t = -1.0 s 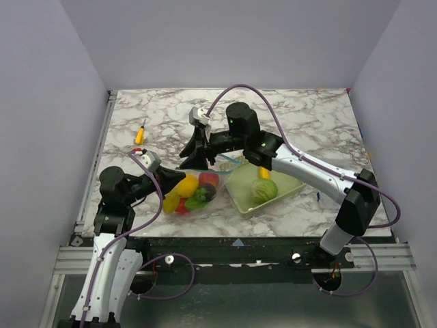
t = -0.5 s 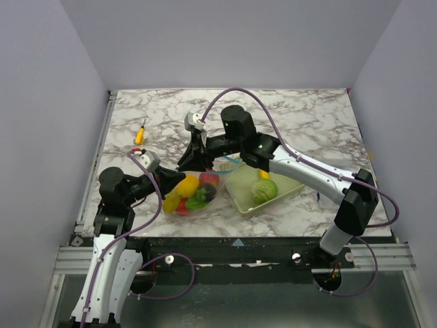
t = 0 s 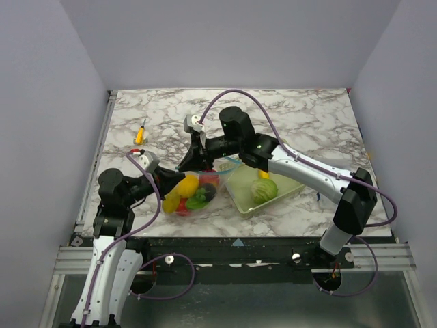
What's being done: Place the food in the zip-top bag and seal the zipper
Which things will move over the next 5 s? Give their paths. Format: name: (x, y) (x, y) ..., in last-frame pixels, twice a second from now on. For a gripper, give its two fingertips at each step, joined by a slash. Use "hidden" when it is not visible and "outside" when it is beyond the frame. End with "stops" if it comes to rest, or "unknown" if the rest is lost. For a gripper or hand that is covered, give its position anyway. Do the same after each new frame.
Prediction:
clear zip-top bag of food: (197, 189) (192, 191) (188, 193) (184, 194) (186, 193) (186, 191) (190, 187) (190, 182) (176, 173) (170, 175) (170, 167)
robot's left gripper: (185, 173)/(185, 173) (182, 175)/(182, 175) (181, 174)/(181, 174) (183, 176)/(183, 176) (186, 166)/(191, 174) (189, 166)/(189, 166) (180, 158)/(180, 158) (163, 148)/(163, 148) (143, 140)/(143, 140) (133, 144)/(133, 144) (127, 138)/(127, 138)
robot's right gripper: (179, 169)/(179, 169) (181, 171)/(181, 171) (183, 169)/(183, 169) (189, 170)/(189, 170) (191, 168)/(191, 168) (190, 169)/(190, 169) (191, 166)/(191, 166) (203, 174)/(203, 174) (207, 178)/(207, 178) (206, 179)/(208, 174) (213, 162)/(228, 152)

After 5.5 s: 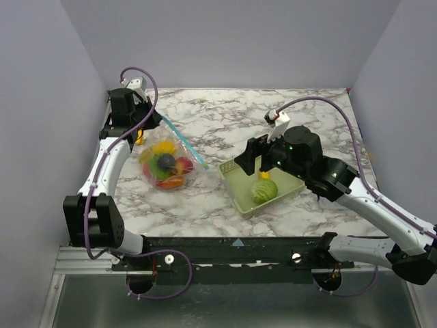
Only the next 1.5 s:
robot's left gripper: (160, 116)/(160, 116) (154, 114)/(177, 112) (143, 90)/(174, 105) (100, 98)/(139, 121)
robot's right gripper: (236, 157)/(255, 148) (265, 144)/(291, 139) (294, 122)/(322, 122) (321, 114)/(346, 113)

